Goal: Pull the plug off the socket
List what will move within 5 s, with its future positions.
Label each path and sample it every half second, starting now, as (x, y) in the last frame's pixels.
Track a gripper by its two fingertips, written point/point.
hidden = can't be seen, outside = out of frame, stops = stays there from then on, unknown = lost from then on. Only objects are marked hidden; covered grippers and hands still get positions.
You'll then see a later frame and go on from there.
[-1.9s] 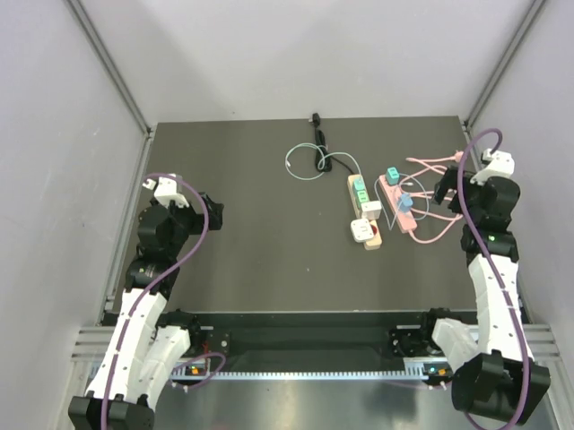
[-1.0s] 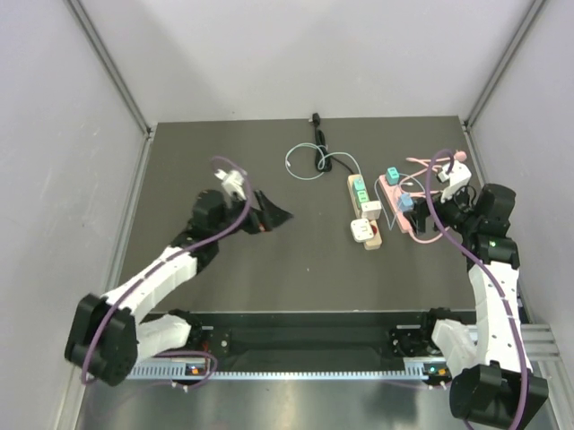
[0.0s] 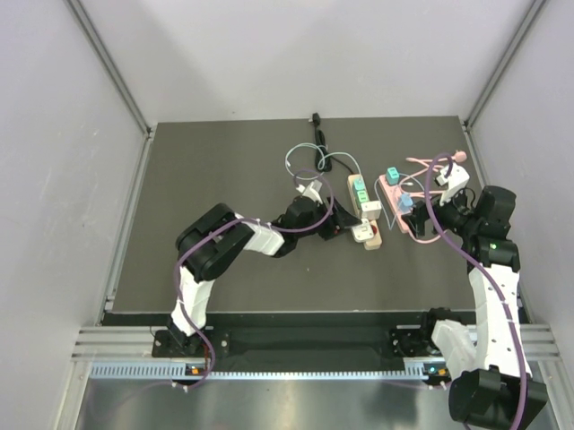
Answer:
beige power strip with red sockets: (364, 211) (364, 211) (364, 211) (359, 212) (348, 210) (323, 213) (315, 217) (311, 220) (308, 222) (301, 224) (293, 226)
flat white square plug adapter: (361, 230) (363, 230) (365, 229) (357, 228) (342, 224) (312, 222) (303, 226) (298, 229) (295, 232) (287, 234) (279, 235)
white cube plug adapter: (371, 210) (372, 210) (374, 209) (369, 209) (358, 208) (332, 211) (323, 216) (317, 219) (314, 222) (306, 224) (299, 226)
robot's left gripper: (349, 228)/(361, 221) (358, 230)/(368, 225) (362, 228)/(366, 225) (363, 225)/(366, 223) (344, 218)/(348, 216) (307, 217)/(310, 214) (302, 216)/(305, 214) (299, 224)/(302, 222) (297, 227)/(300, 225) (288, 227)/(293, 227) (281, 229)/(286, 231)
robot's right gripper: (404, 215)/(432, 199) (404, 216)/(431, 200) (404, 216)/(431, 200) (403, 216)/(430, 200) (387, 236)/(404, 214) (345, 256)/(351, 233) (327, 235)/(340, 215) (319, 231)/(327, 215) (314, 225)/(317, 220) (306, 226)/(310, 220) (298, 229)/(303, 223)

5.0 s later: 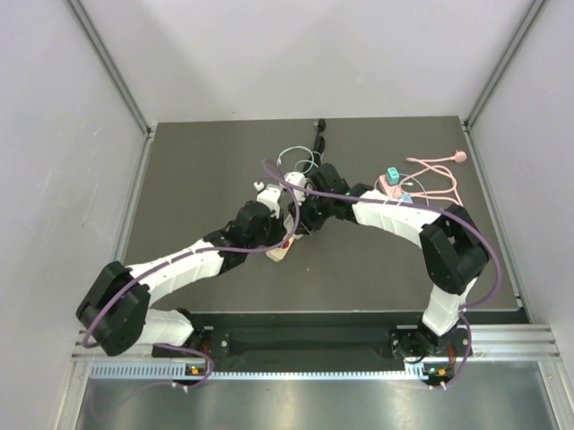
beige power strip with red sockets: (292, 227) (287, 228) (286, 229) (286, 229) (287, 228) (287, 229) (286, 231) (287, 234) (291, 234) (300, 224) (307, 219)
robot's left gripper: (280, 230)/(285, 231) (274, 231)/(279, 232) (277, 230)/(283, 233) (277, 233)/(282, 236) (276, 234)/(281, 236) (273, 233)/(278, 235) (274, 237)/(279, 239) (279, 241)/(284, 242) (282, 244)/(287, 245) (277, 254)/(293, 261) (268, 241)/(292, 252)
robot's right gripper: (298, 229)/(302, 223) (292, 230)/(296, 225) (293, 230)/(297, 224) (292, 231)/(296, 226) (292, 231)/(297, 225) (290, 229)/(295, 224) (291, 232)/(295, 226) (300, 239)/(308, 225) (304, 241)/(307, 235) (311, 222)/(316, 216) (310, 222)/(314, 216)

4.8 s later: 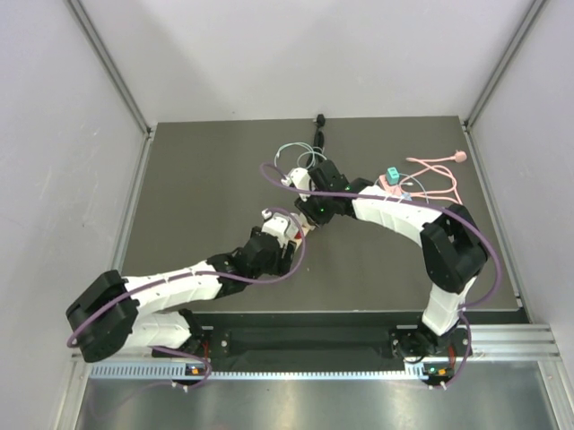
flat white square plug adapter: (290, 233) (290, 230) hidden hidden hidden hidden hidden (268, 223) (230, 211) (206, 188) (197, 181)
robot's left gripper: (268, 250)/(290, 259) (277, 230)/(299, 240) (289, 234)/(298, 238) (289, 231)/(296, 233) (290, 231)/(294, 233) (287, 233)/(292, 235) (285, 223)/(290, 224) (267, 227)/(272, 227) (232, 221)/(236, 219) (208, 184)/(210, 181) (195, 180)/(205, 167)
robot's right gripper: (311, 221)/(315, 215) (309, 223)/(313, 217) (309, 223)/(312, 217) (308, 223)/(312, 217) (307, 222)/(311, 216) (304, 223)/(308, 217) stops

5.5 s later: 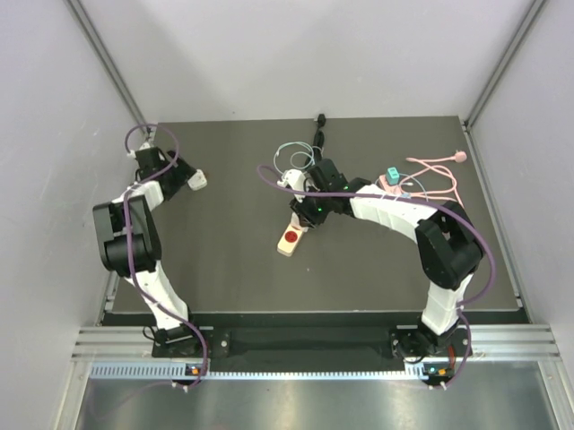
beige power strip with red sockets: (301, 220) (301, 220) (302, 220) (308, 220) stops
white cube plug adapter: (300, 221) (301, 221) (303, 221) (310, 221) (314, 220) (316, 219) (319, 218) (320, 218) (319, 219) stops
robot's left gripper: (178, 188)/(194, 171) (216, 198)/(234, 188) (257, 231)/(273, 228) (276, 243)/(293, 238) (293, 243)/(308, 239) (300, 242)/(308, 239) (302, 239)/(314, 233) (308, 235)/(317, 228) (308, 236)/(313, 232) (306, 238)/(311, 234) (303, 238)/(309, 234)
robot's right gripper: (303, 222)/(307, 216) (304, 223)/(307, 216) (306, 223)/(308, 217) (315, 224)/(317, 217) (316, 224)/(318, 218) (317, 223)/(320, 217) (321, 219)/(324, 214) (322, 219)/(325, 213) (323, 221)/(325, 215) (320, 222)/(322, 219) (319, 223)/(321, 218)

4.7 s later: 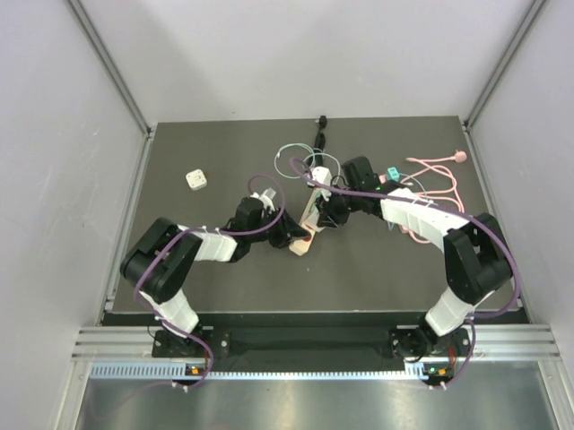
white cube plug adapter: (315, 221) (317, 222) (319, 220) (325, 218) (323, 214) (327, 208) (327, 205) (325, 207) (315, 217) (307, 221) (306, 221)
robot's left gripper: (304, 238)/(309, 233) (305, 239)/(310, 235) (307, 236)/(312, 233) (310, 234)/(315, 230) (308, 234)/(314, 230) (307, 232)/(313, 228) (298, 237)/(309, 231) (274, 230)/(291, 227) (258, 211)/(282, 230) (288, 208)/(305, 240) (299, 214)/(312, 246)
robot's right gripper: (318, 223)/(320, 218) (322, 223)/(324, 218) (322, 222)/(325, 217) (329, 219)/(332, 214) (325, 219)/(329, 213) (332, 209)/(335, 203) (332, 208)/(335, 202) (329, 210)/(331, 205) (320, 220)/(321, 215) (311, 223)/(311, 220) (308, 224)/(308, 221)

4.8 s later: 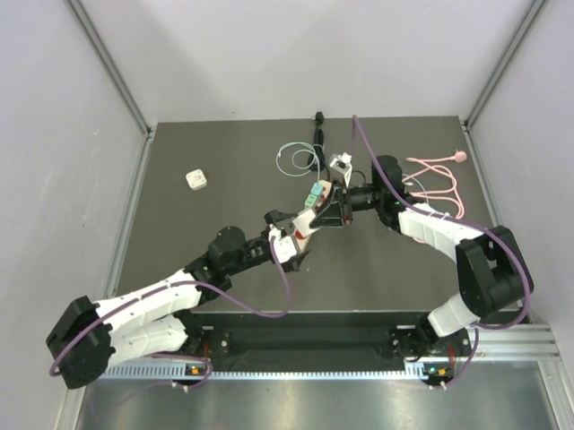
white cube plug adapter: (306, 221) (306, 221) (305, 221) hidden hidden hidden hidden (188, 195) hidden hidden (188, 195)
robot's left gripper: (298, 216)/(311, 249) (299, 212)/(312, 241) (299, 212)/(310, 231) (285, 217)/(297, 234) (220, 210)/(238, 211) (195, 204)/(211, 198) (183, 204)/(199, 197) (179, 203)/(197, 195) (172, 196)/(197, 184) (228, 194)/(249, 190) (282, 197)/(303, 200)
robot's right gripper: (309, 223)/(309, 220) (307, 224)/(307, 221) (307, 224)/(307, 221) (316, 222)/(319, 210) (328, 210)/(334, 194) (328, 210)/(335, 194) (329, 209)/(336, 193) (332, 207)/(339, 191) (333, 206)/(341, 190) (335, 210)/(343, 193) (337, 208)/(347, 190)

